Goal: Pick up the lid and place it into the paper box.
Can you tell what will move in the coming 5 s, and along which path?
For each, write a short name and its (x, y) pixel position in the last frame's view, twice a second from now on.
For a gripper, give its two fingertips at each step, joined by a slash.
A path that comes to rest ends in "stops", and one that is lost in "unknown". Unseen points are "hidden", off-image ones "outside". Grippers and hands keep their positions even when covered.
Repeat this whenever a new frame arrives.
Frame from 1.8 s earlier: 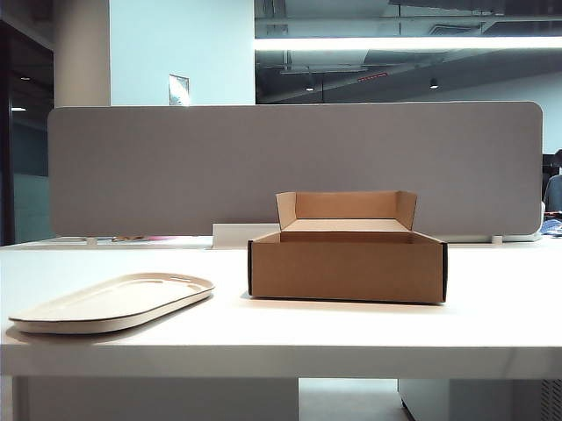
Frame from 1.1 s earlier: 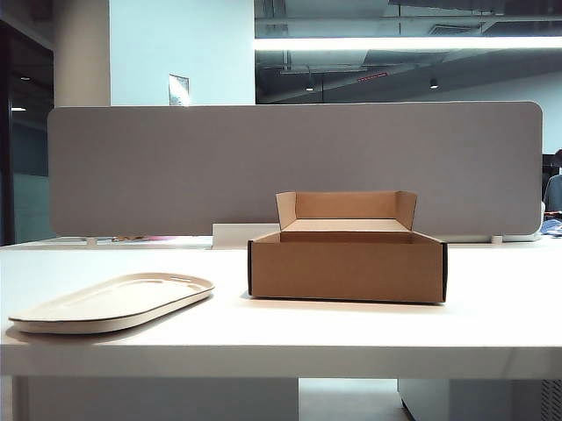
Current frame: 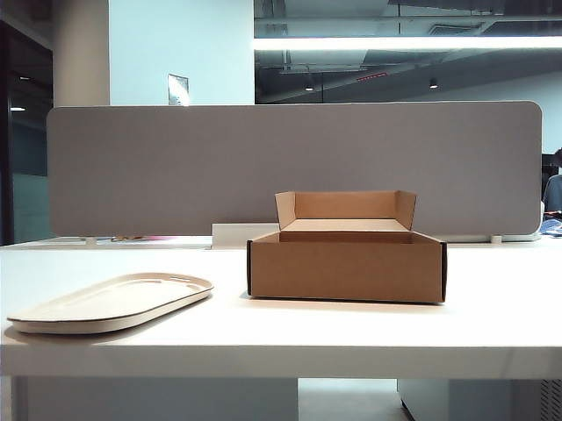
cream oval lid: (112, 301) (112, 301) (112, 301) (112, 301) (115, 301) (125, 303) (126, 301) (124, 300) (124, 300) (127, 301) (129, 302)
robot's left gripper: outside (26, 131)/(29, 129) (68, 195)/(92, 185) (94, 276)/(122, 264) (112, 292)/(136, 282) (133, 282)/(134, 282) (125, 249)/(128, 249) (110, 247)/(150, 234) (142, 282)/(162, 271) (149, 280)/(166, 269) (148, 283)/(159, 278)

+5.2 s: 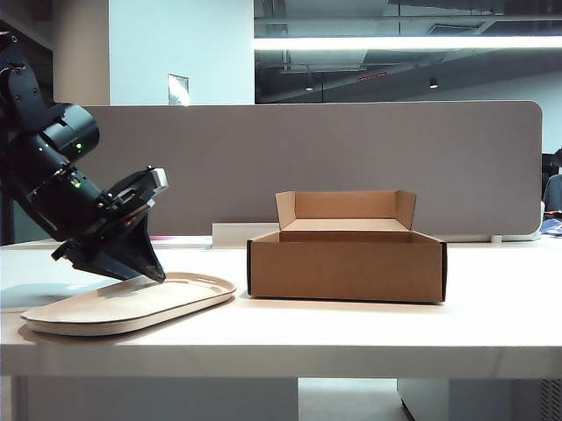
cream oval lid: (129, 303) (134, 303) (137, 303) (139, 304) (139, 304) (139, 304) (127, 305) (84, 306) (74, 304) (102, 290) (102, 290)
robot's left gripper: (152, 286)/(163, 281) (155, 286)/(158, 285) (147, 236)/(149, 236) (99, 233)/(111, 227) (130, 266)/(135, 276) (98, 293)/(105, 339) (94, 310)/(101, 354) (103, 318)/(107, 339) (82, 324)/(82, 328) (107, 227)/(107, 229) (127, 234)/(140, 252)

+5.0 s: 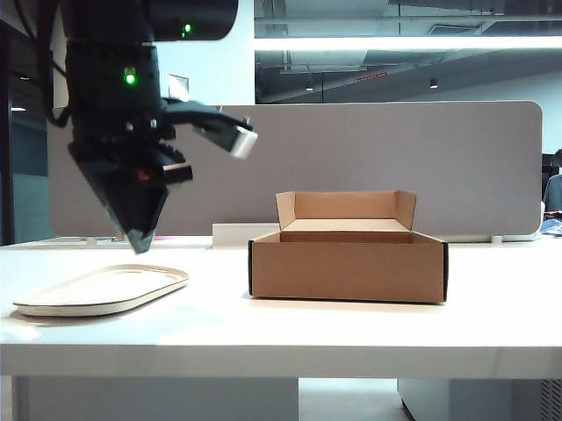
cream oval lid: (102, 290) (102, 290) (102, 290) (102, 290) (102, 290) (94, 288) (87, 287) (81, 282) (110, 230) (232, 172) (311, 199)
robot's left gripper: (129, 230)/(142, 248) (89, 278)/(108, 313) (73, 274)/(98, 305) (76, 282)/(100, 309) (77, 291)/(98, 320) (81, 292)/(100, 324) (83, 309)/(86, 314) (62, 302)/(64, 306) (107, 216)/(109, 218) (217, 155)/(219, 157) (286, 201)/(288, 203)

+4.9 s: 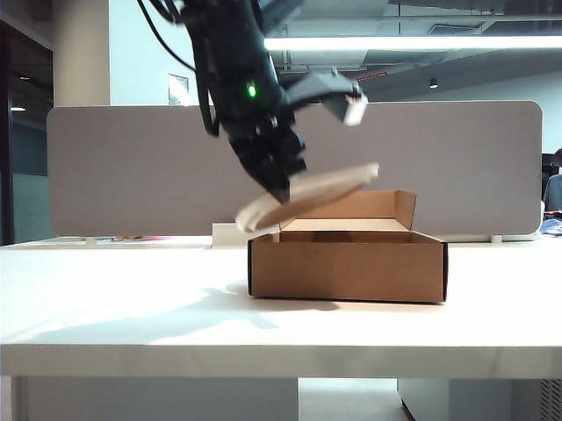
cream oval lid: (307, 197) (329, 208) (347, 220) (354, 230) (354, 234) (354, 236) (354, 236) (359, 232) hidden hidden hidden
brown cardboard box: (347, 252) (357, 252) (361, 252) (361, 252) (361, 252) (361, 252) (361, 252) (365, 250) (350, 256) stops
robot's left gripper: (283, 193)/(284, 195) (307, 212)/(308, 215) (327, 212)/(328, 215) (317, 215)/(324, 241) (294, 146)/(310, 165) (323, 173)/(331, 176) (314, 233)/(319, 236) (315, 251)/(320, 253) (304, 195)/(308, 196) (270, 70)/(274, 70) (203, 45)/(207, 45)

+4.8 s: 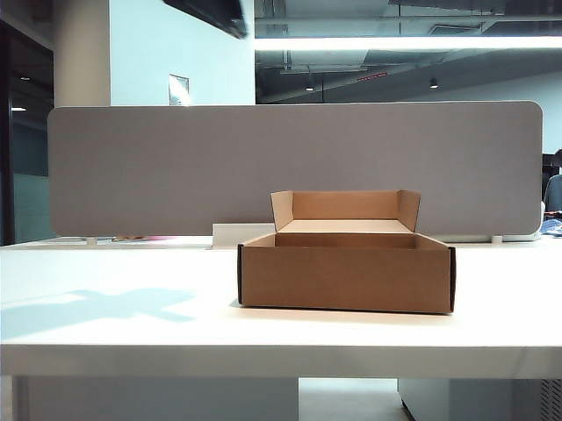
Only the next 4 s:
robot's left gripper: (234, 33)/(238, 33) (123, 80)/(128, 80) (30, 80)/(36, 80) outside outside outside outside outside outside

